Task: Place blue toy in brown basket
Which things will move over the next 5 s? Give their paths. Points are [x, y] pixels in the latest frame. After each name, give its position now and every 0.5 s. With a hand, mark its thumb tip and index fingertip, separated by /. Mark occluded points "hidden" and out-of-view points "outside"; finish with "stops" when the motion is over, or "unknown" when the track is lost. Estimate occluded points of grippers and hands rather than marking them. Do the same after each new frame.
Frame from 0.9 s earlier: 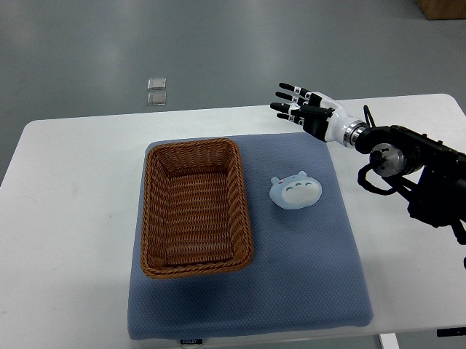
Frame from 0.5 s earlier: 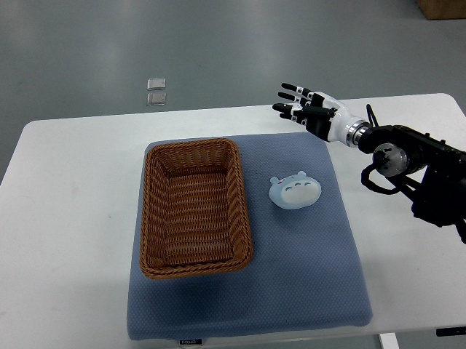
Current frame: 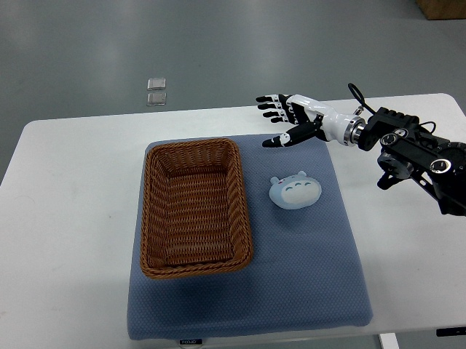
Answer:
blue plush toy: [295, 192] [295, 192] [295, 192] [292, 193] [287, 179] [257, 158] [206, 164] [188, 190] [189, 201] [197, 205] [196, 206]
black and white robot hand: [264, 144]/[257, 100] [303, 187]/[271, 142] [310, 205]/[277, 162] [302, 209]/[277, 176] [293, 191]/[277, 164] [262, 167]/[252, 140] [211, 172]/[200, 145] [194, 199]/[176, 174] [196, 197]/[175, 161] [205, 142]/[193, 97] [242, 111]/[245, 78]

